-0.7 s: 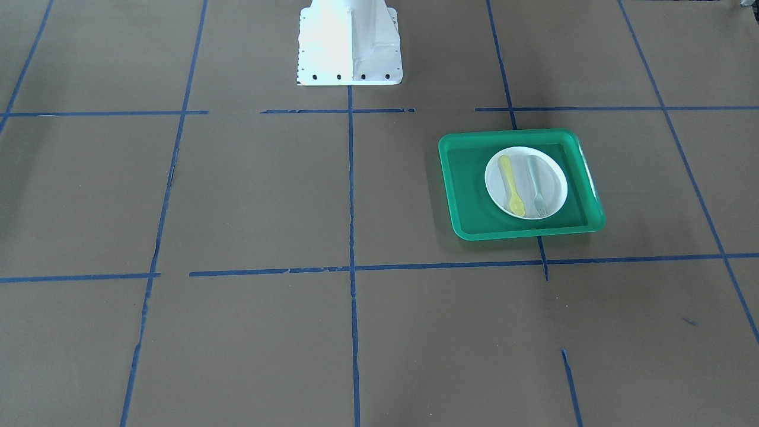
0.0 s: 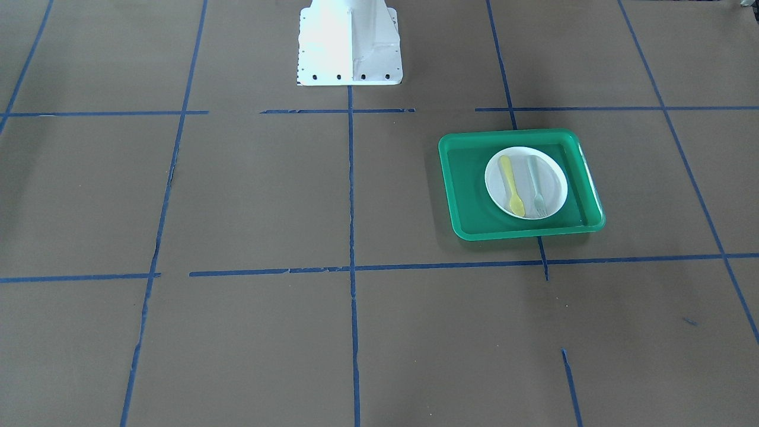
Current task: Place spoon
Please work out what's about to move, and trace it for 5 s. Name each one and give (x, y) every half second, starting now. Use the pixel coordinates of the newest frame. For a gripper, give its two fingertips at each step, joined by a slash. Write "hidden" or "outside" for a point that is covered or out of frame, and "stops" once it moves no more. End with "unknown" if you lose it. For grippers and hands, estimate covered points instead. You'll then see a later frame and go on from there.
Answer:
yellow plastic spoon: (514, 190) (514, 190) (514, 190) (514, 190) (514, 190) (513, 190) (512, 189) (510, 189) (506, 189) (492, 191) (478, 194)
robot's left gripper: outside (748, 149)/(704, 142) (615, 178)/(574, 174) (546, 190)/(512, 189) (518, 185)/(500, 185) (514, 186)/(502, 186) (512, 187)/(505, 186) (512, 183)/(505, 183) (497, 182)/(489, 183) (473, 185)/(465, 185) (495, 179)/(459, 181)

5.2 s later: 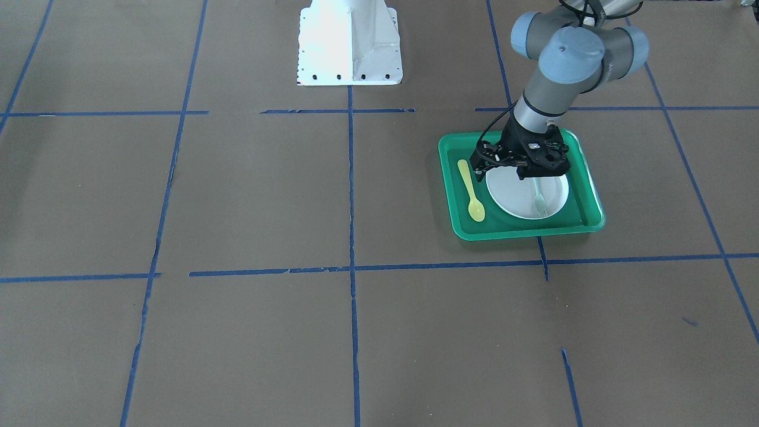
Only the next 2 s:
robot's left gripper: (519, 180)/(480, 181) (660, 189)/(613, 185) outside outside outside

